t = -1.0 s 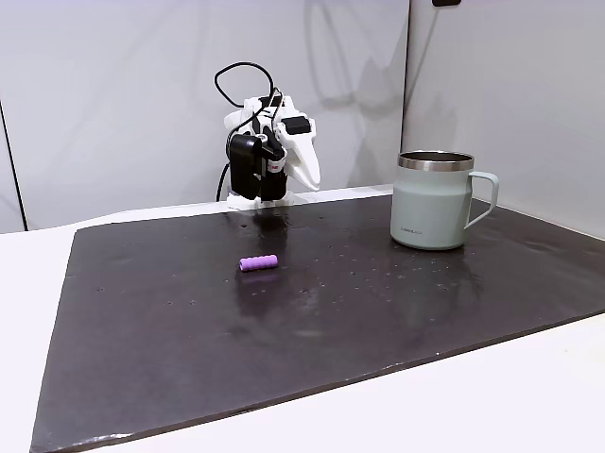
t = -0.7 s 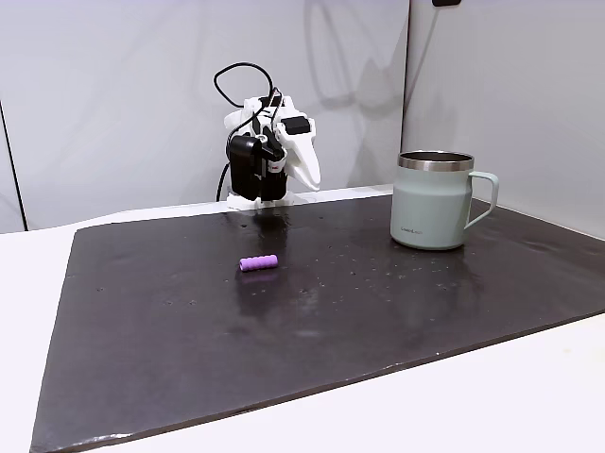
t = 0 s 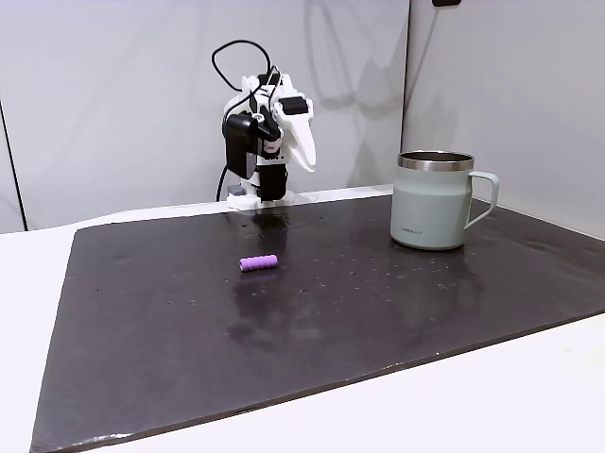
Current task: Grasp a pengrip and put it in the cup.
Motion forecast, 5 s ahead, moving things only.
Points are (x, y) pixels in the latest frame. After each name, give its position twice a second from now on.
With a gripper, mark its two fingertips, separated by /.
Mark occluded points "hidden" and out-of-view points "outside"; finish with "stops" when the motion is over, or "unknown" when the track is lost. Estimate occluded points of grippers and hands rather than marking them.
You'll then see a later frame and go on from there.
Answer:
purple pen grip: (258, 263) (258, 263) (258, 263) (258, 263) (258, 263) (258, 256) (259, 220) (294, 133) (374, 93) (419, 105) hidden
white robot gripper: (312, 165)/(311, 172) (287, 122)/(283, 141) (245, 147)/(245, 160) (270, 205)/(261, 205) (264, 242)/(255, 236) (260, 261)/(252, 251) (253, 225)/(248, 217) (285, 133)/(279, 132) (369, 93)/(360, 95) (424, 105)/(412, 112) (456, 107)/(423, 122)

